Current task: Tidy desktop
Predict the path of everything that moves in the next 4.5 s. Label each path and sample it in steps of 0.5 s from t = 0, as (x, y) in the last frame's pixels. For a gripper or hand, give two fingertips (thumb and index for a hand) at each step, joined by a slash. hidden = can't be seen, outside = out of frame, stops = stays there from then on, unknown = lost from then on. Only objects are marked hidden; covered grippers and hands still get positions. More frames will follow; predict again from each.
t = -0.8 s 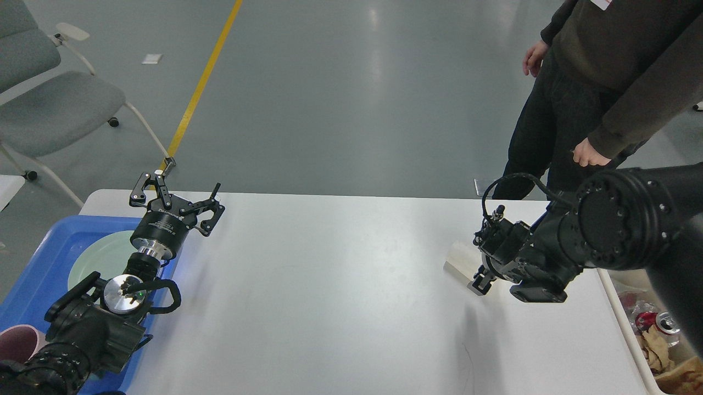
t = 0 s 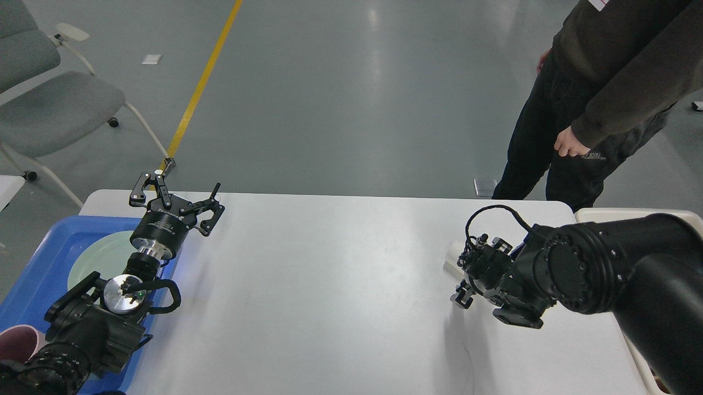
white paper cup: (465, 266) (465, 266) (468, 259) (476, 230) (532, 118) hidden hidden hidden hidden hidden
hand on the left: (540, 70)/(538, 71) (502, 95)/(498, 99) (497, 105)/(491, 110) (504, 106)/(497, 111) (507, 97)/(499, 102) (503, 93)/(495, 98) (517, 91)/(508, 96) (548, 92)/(541, 96) (573, 91)/(567, 94) (577, 88)/(570, 90)
hand on the right: (556, 147)/(561, 155) (634, 146)/(633, 157) (654, 147)/(651, 157) (652, 148)/(650, 157) (622, 157)/(624, 163) (625, 149)/(627, 158) (624, 173)/(628, 188) (619, 229)/(625, 254) (615, 273)/(623, 305) outside
robot's right gripper: (456, 283)/(481, 251) (460, 280)/(486, 251) (475, 266)/(475, 266) (483, 249)/(483, 249) (517, 109)/(517, 109) (675, 142)/(675, 142) (687, 249)/outside (666, 249)/outside (604, 142)/(603, 184) unknown

